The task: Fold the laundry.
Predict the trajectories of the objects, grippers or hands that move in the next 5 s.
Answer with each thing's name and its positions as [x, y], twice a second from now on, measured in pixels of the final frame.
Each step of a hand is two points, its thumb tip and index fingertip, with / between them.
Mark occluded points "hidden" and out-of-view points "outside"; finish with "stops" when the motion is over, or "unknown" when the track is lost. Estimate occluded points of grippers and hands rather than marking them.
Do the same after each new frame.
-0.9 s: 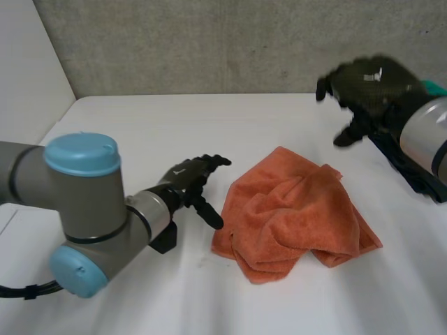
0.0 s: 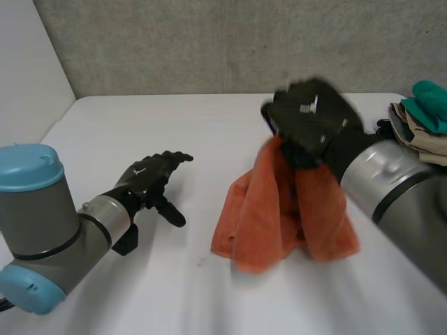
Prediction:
orange towel: [285, 208] [276, 185] [241, 196] [232, 201] [231, 200] [230, 200] [226, 196] [198, 100] [194, 118] [206, 161] [202, 145]
left robot hand: [182, 223]/[192, 158] [231, 238]/[239, 186] [179, 217]/[184, 185] [146, 222]/[158, 162] [140, 223]/[151, 170] [138, 219]/[146, 188] [134, 183]/[141, 161] [88, 64]/[100, 56] [92, 91]/[101, 79] [128, 107]/[134, 83] [108, 69]/[111, 42]
right robot hand: [285, 149]/[274, 134] [279, 86]/[271, 63] [282, 143]/[272, 123] [309, 194]/[292, 138] [304, 222]/[288, 162] [290, 246]/[276, 192] [278, 215]/[270, 184] [288, 75]/[279, 68] [283, 108]/[265, 80] [271, 214]/[264, 160] [295, 176]/[295, 134]

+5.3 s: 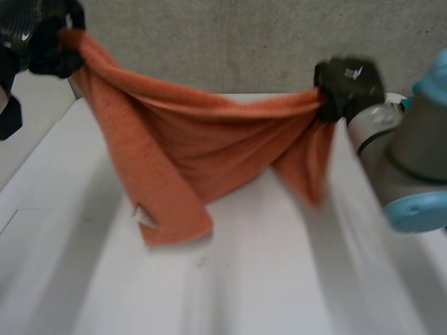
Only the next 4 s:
orange towel: [198, 136] [230, 196] [231, 204] [224, 188] [217, 172] [222, 192] [226, 212] [221, 147] [213, 59]
left robot hand: [79, 61]/[80, 33] [106, 166]/[110, 148] [105, 178]/[107, 161] [95, 143]/[98, 126] [84, 110]/[89, 91] [81, 175]/[91, 155] [79, 240]/[93, 220] [79, 173]/[87, 151] [80, 73]/[78, 50]
right robot hand: [322, 114]/[318, 91] [297, 156]/[280, 123] [329, 198]/[312, 149] [355, 171]/[341, 144] [351, 129]/[340, 118] [360, 173]/[343, 160] [368, 216]/[346, 202] [364, 155]/[348, 136] [357, 67]/[350, 43]

